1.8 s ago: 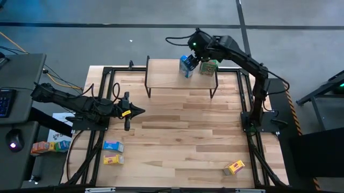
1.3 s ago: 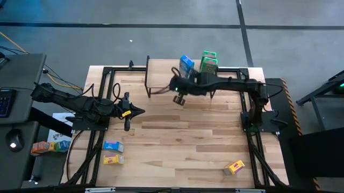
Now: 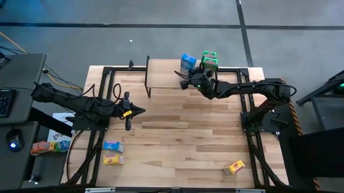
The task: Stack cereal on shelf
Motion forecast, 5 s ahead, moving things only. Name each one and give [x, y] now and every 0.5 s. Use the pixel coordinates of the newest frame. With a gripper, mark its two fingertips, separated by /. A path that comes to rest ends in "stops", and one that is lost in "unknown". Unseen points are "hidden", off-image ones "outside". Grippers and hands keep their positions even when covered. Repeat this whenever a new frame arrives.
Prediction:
robot's right gripper: [189, 71]/[189, 71] [192, 69]/[192, 69] [191, 70]/[191, 70] [186, 75]/[186, 75] [187, 71]/[187, 71] [187, 69]/[187, 69] [187, 70]/[187, 70] [189, 69]/[189, 69] [191, 69]/[191, 69] [192, 69]/[192, 69] [201, 84]/[201, 84]

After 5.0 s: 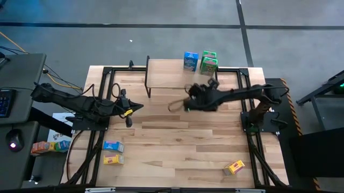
robot's left gripper: [143, 106]/[143, 106] [142, 106]/[142, 106] [143, 107]/[143, 107] [143, 107]/[143, 107] [143, 108]/[143, 108] [143, 108]/[144, 113] [143, 111]/[143, 121] [129, 135]/[128, 144] [118, 143]/[117, 153] [111, 140]/[110, 150] [112, 139]/[110, 149]
robot's right gripper: [201, 84]/[201, 84] [208, 107]/[208, 107] [192, 115]/[192, 115] [188, 108]/[188, 108] stops

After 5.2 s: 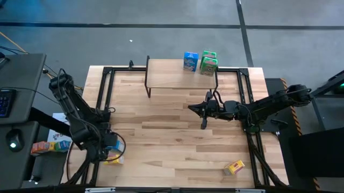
blue cereal box: [114, 145] [114, 145] [126, 128] [140, 111] [163, 91] [181, 75] [185, 75] [185, 74] [185, 74] [184, 73] [183, 73]
robot's left gripper: [112, 139]/[110, 149] [113, 140]/[112, 149] [115, 134]/[114, 140] [137, 103]/[137, 109] [165, 77]/[166, 83] [180, 73]/[180, 78] [182, 73]/[182, 78] [182, 73]/[182, 78] [181, 72]/[182, 78] [183, 69]/[184, 77] [181, 69]/[182, 76]

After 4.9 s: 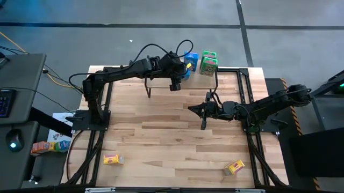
blue cereal box: [183, 73] [182, 71] [183, 71] [184, 72] [185, 71] [186, 70] [189, 72] stops
robot's left gripper: [182, 69]/[183, 76] [181, 66]/[182, 74] [182, 67]/[183, 74] [182, 67]/[184, 75] [181, 67]/[182, 75] [180, 65]/[182, 73] [189, 66]/[190, 73] [190, 67]/[191, 74] [189, 66]/[191, 75] [190, 61]/[192, 72] [179, 53]/[182, 66]

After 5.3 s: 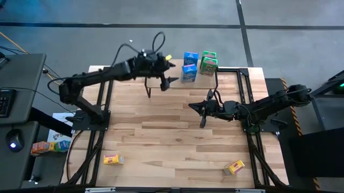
robot's left gripper: [175, 66]/[178, 77] [177, 71]/[180, 77] [180, 76]/[180, 76] [182, 76]/[182, 76] [186, 75]/[186, 75] [174, 75]/[174, 75] [159, 95]/[159, 95] [157, 99]/[157, 99] stops
robot's right gripper: [189, 105]/[189, 105] [189, 105]/[189, 105] [188, 104]/[188, 104] [188, 104]/[188, 104] [188, 104]/[188, 104] [197, 89]/[197, 89] [204, 83]/[204, 83] [200, 80]/[200, 80] [198, 79]/[198, 79] [203, 77]/[203, 77] [199, 74]/[199, 74]

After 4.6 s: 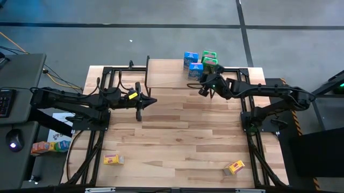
robot's left gripper: [157, 100]/[157, 100] [157, 100]/[157, 100] [157, 101]/[157, 101] [147, 98]/[147, 98] [138, 94]/[138, 94] stops
robot's right gripper: [203, 74]/[203, 74] [198, 74]/[198, 74] [201, 78]/[201, 78] [208, 98]/[208, 98] [201, 110]/[201, 110] [195, 106]/[195, 106] [194, 105]/[194, 105] [192, 110]/[193, 104] [198, 134]/[199, 121] [223, 162]/[226, 148] [233, 177]/[235, 162]

